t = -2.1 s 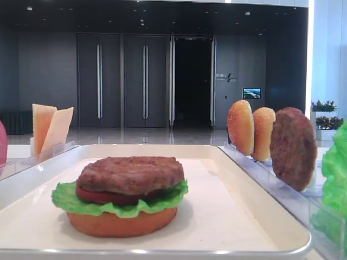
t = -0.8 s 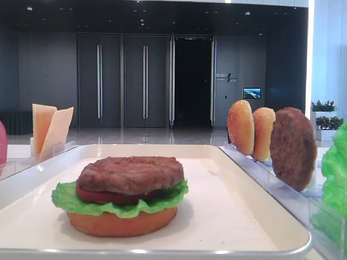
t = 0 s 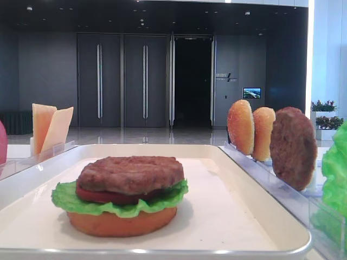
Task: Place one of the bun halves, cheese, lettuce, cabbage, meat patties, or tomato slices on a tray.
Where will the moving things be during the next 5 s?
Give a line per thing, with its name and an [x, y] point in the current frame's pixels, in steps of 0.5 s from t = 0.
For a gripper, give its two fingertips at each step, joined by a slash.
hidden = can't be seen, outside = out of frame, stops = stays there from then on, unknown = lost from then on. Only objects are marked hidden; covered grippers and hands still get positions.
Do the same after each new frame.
pale yellow cheese slice: [56, 134] [56, 134] [56, 134] [56, 134] [56, 134] [56, 134] [56, 134] [56, 134] [57, 134] [57, 135] [60, 122]
robot's left gripper: outside outside outside outside [4, 72]/[33, 73] [51, 94]/[81, 94] [54, 106]/[85, 106] [54, 122]/[84, 123] [60, 126]/[78, 126] [65, 126]/[74, 126] [72, 126]/[73, 126]

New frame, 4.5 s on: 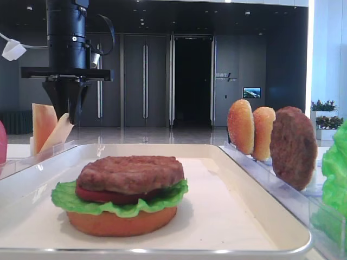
pale yellow cheese slice: [57, 135] [60, 121] [62, 107] [72, 83] [87, 54] [73, 40] [89, 49] [116, 83] [147, 100] [152, 118] [149, 134]
robot's left gripper: [66, 126]/[74, 126] [72, 126]/[73, 126] [69, 98]/[70, 98] [67, 59]/[68, 59] [81, 40]/[82, 39] [60, 15]/[61, 14] [80, 24]/[82, 22] [99, 42]/[100, 40] [129, 70]/[130, 68] [130, 88]/[131, 87] [127, 103]/[129, 101]

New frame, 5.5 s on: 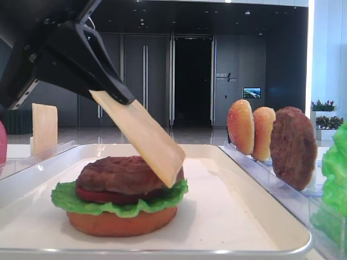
pale yellow cheese slice: [143, 137] [145, 124] [135, 122] [129, 132] [121, 146] [112, 163] stops
robot's left gripper: [121, 107]/[123, 105] [130, 92]/[132, 90] [112, 90]/[114, 89] [114, 106]/[115, 104] [100, 121]/[102, 119] [60, 132]/[102, 90] outside/[35, 73] outside outside outside outside

